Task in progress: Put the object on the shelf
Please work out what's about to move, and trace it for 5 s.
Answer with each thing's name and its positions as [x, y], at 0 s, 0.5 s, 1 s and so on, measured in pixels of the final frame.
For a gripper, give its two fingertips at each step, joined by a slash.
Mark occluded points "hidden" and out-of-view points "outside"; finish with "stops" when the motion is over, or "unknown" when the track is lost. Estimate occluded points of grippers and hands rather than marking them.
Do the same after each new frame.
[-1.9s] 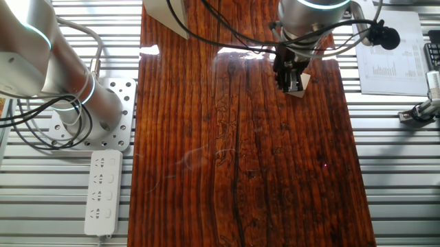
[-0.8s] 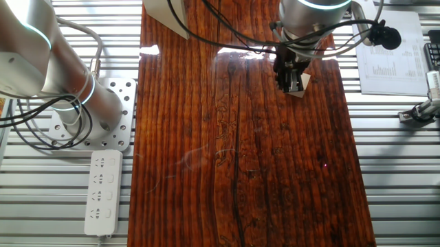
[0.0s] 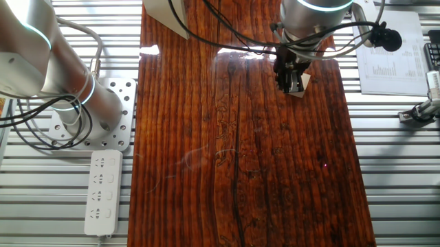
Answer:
gripper: [280, 88]/[280, 88] [280, 88]/[280, 88] [280, 89]/[280, 89] [282, 90]/[282, 90] [293, 89]/[293, 89] [302, 85]/[304, 88] [303, 74]/[311, 82] [298, 69]/[315, 86] [295, 69]/[314, 87] [291, 73]/[313, 89] [290, 73]/[313, 89]

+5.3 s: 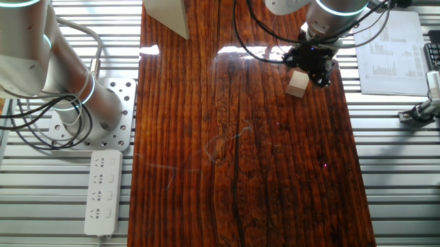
light wooden block: [298, 84] [298, 84] [298, 84] [298, 83] [296, 82] [297, 79] [297, 75] [297, 71] [297, 70] [298, 68] [295, 59]
gripper: [290, 74]/[313, 89] [290, 74]/[313, 89] [286, 79]/[310, 93] [287, 82]/[306, 93] [287, 81]/[304, 91] [288, 81]/[304, 91] [290, 78]/[303, 87] [290, 69]/[303, 79] [292, 65]/[304, 75] [292, 65]/[304, 76] [292, 58]/[304, 68]

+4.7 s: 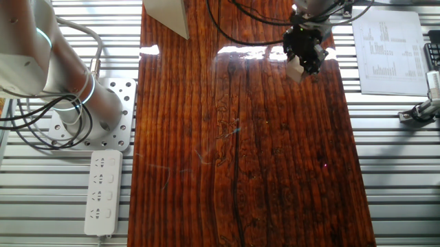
light wooden block: [298, 68] [293, 53] [288, 38] [285, 25] [275, 11] hidden hidden hidden hidden hidden hidden
gripper: [292, 66]/[304, 76] [286, 43]/[297, 53] [277, 23]/[288, 34] [277, 24]/[289, 34] [269, 6]/[282, 15] outside outside outside outside outside outside

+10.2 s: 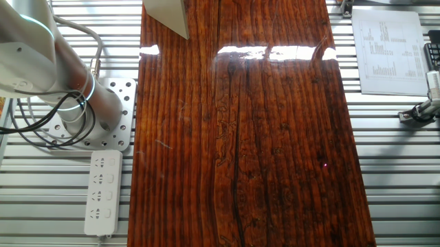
gripper: outside outside outside outside outside outside outside outside outside outside [274, 13]/[274, 13]

